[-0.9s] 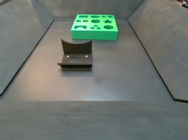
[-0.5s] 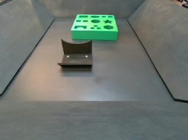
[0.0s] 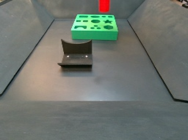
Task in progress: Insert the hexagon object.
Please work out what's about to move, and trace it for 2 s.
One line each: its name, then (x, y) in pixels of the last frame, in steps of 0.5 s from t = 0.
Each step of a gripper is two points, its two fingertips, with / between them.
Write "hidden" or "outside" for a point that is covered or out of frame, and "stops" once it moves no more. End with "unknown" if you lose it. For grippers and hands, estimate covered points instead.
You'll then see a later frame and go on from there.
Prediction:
red hexagonal peg: (104, 1) (109, 12) (110, 17) (109, 18) (109, 23)
robot gripper: outside (103, 12)/(115, 12) (105, 17)/(116, 17) (104, 18)/(115, 18) (103, 24)/(115, 24)

